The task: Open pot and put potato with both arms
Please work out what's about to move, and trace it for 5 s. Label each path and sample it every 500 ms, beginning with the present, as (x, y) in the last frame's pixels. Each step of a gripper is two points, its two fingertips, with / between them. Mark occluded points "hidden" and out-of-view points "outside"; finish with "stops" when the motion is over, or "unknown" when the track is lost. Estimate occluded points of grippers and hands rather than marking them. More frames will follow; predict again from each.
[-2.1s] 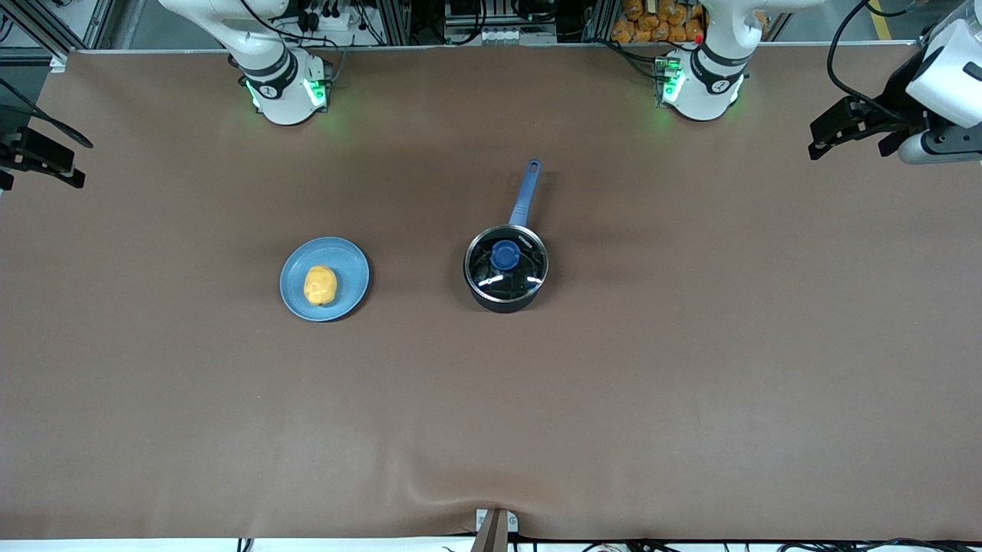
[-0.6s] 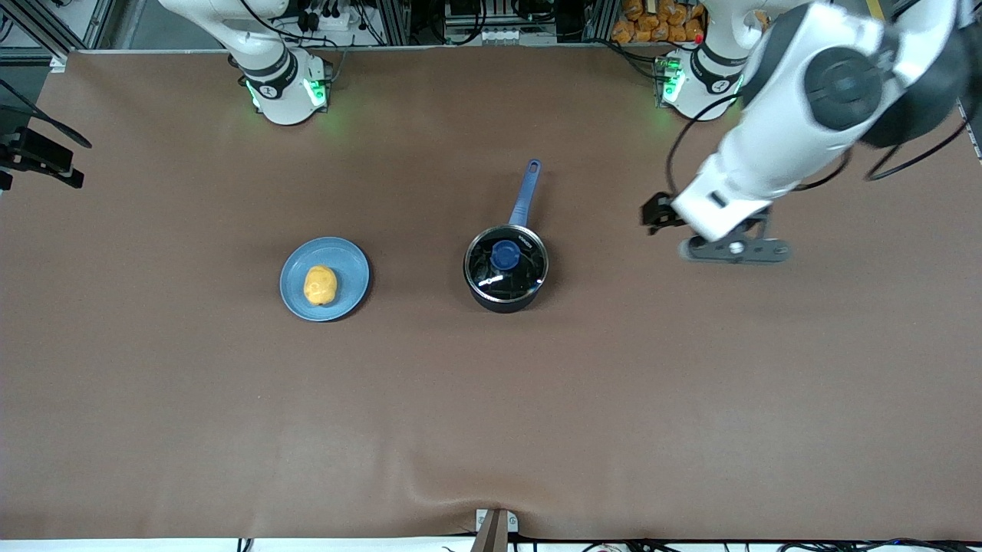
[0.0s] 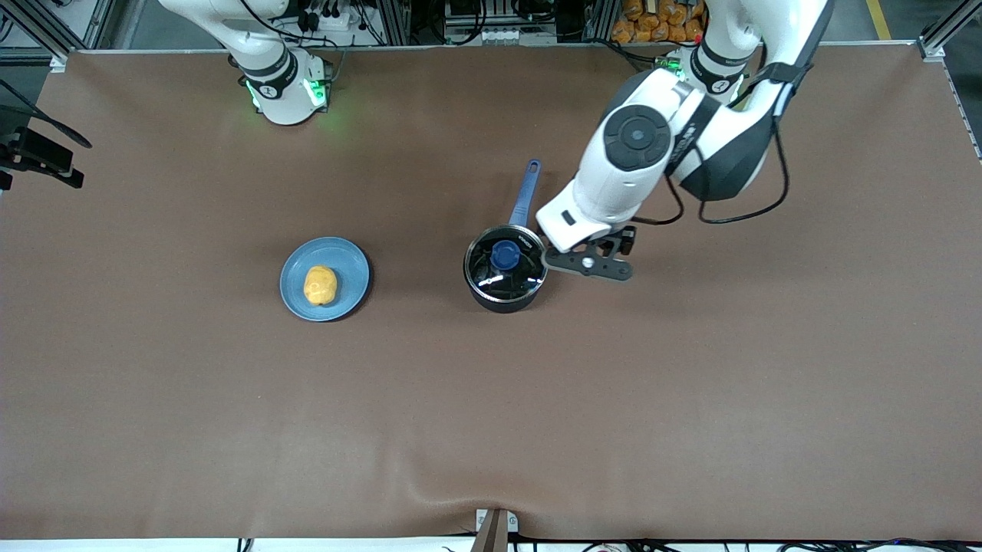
glass lid with blue knob: (506, 264) (506, 264) (506, 264) (506, 264) (506, 264) (506, 264) (506, 264) (507, 263) (510, 262) (514, 259) (553, 267)
robot's left gripper: (553, 242)/(603, 252) (524, 245)/(572, 257) (493, 247)/(538, 259) (477, 245)/(519, 258) (481, 251)/(522, 263) (482, 252)/(523, 264) (485, 253)/(521, 264) (487, 253)/(521, 263) (493, 254)/(520, 261) (495, 250)/(522, 257) (529, 253)/(560, 257)

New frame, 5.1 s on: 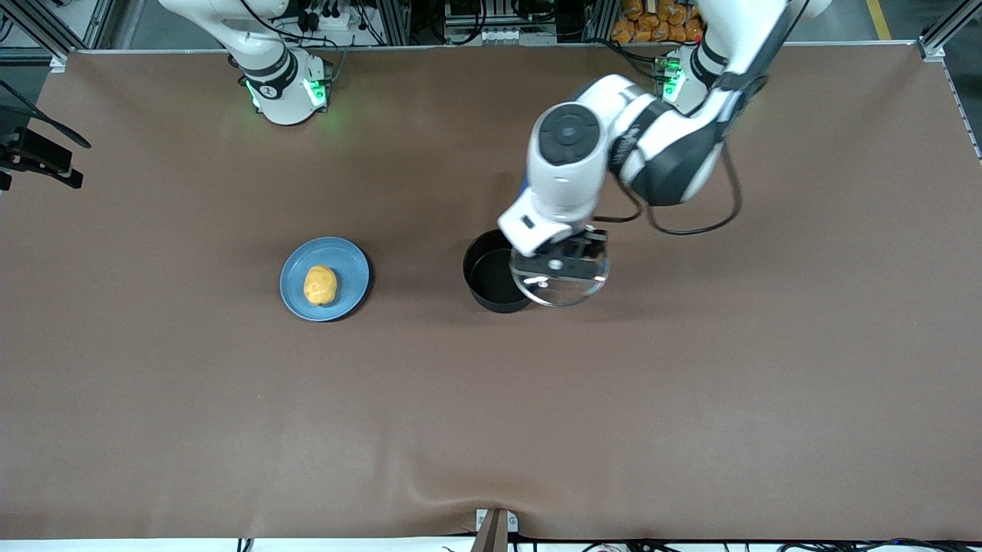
glass lid with blue knob: (560, 268) (654, 298) (740, 311) (764, 317) (763, 317) (759, 321) stops
yellow potato: (321, 285) (321, 285) (321, 285) (321, 285) (321, 285) (321, 285) (321, 285) (321, 285) (321, 285) (335, 286) (427, 282)
robot's left gripper: (544, 256)/(576, 259) (644, 288)/(679, 289) (736, 310)/(769, 311) (759, 313)/(788, 315) (757, 315)/(785, 317) (755, 318)/(782, 319) (759, 327)/(803, 330) (801, 294)/(854, 295) (840, 237)/(903, 238) (850, 177)/(921, 171) (848, 162)/(917, 156)
robot's right gripper: (11, 184)/(78, 182) (34, 190)/(101, 185) (94, 252)/(151, 248) (144, 282)/(193, 277) (197, 290)/(242, 285) (259, 291)/(302, 288) (285, 298)/(326, 293) (297, 291)/(336, 285) (303, 290)/(332, 286) (311, 289)/(342, 286) (406, 282)/(439, 281)

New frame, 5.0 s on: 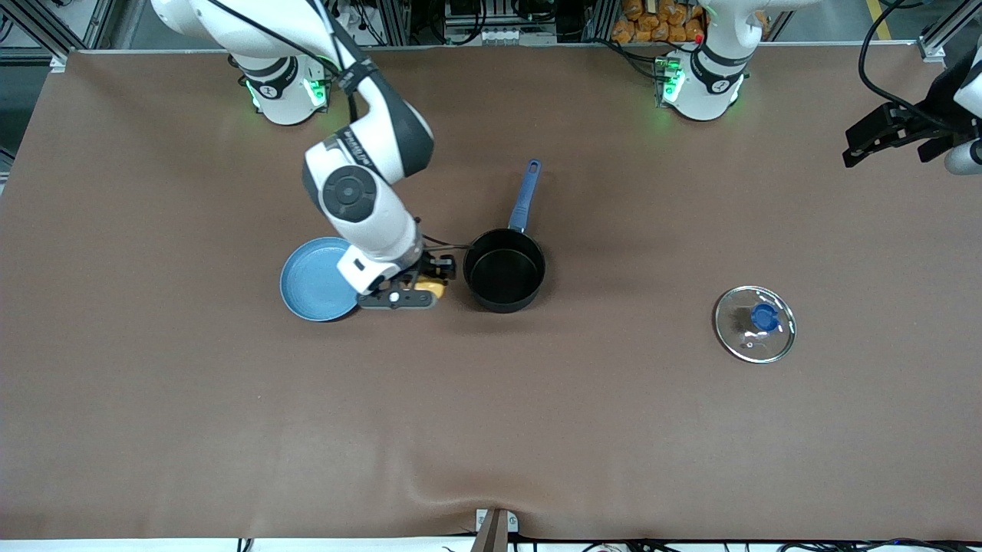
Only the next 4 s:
yellow potato: (430, 282) (489, 276) (501, 274) (508, 265) (506, 266) (508, 272) (513, 269) (503, 274) (508, 274)
robot's left gripper: (848, 162)/(917, 157) (845, 171)/(914, 165) (846, 173)/(914, 167) (845, 176)/(913, 170) stops
robot's right gripper: (409, 281)/(442, 281) (472, 270)/(504, 272) (484, 263)/(516, 266) (481, 272)/(523, 276) (436, 294)/(481, 305) (309, 283)/(359, 304) (162, 237)/(221, 249) (68, 186)/(134, 196) (52, 154)/(117, 166)

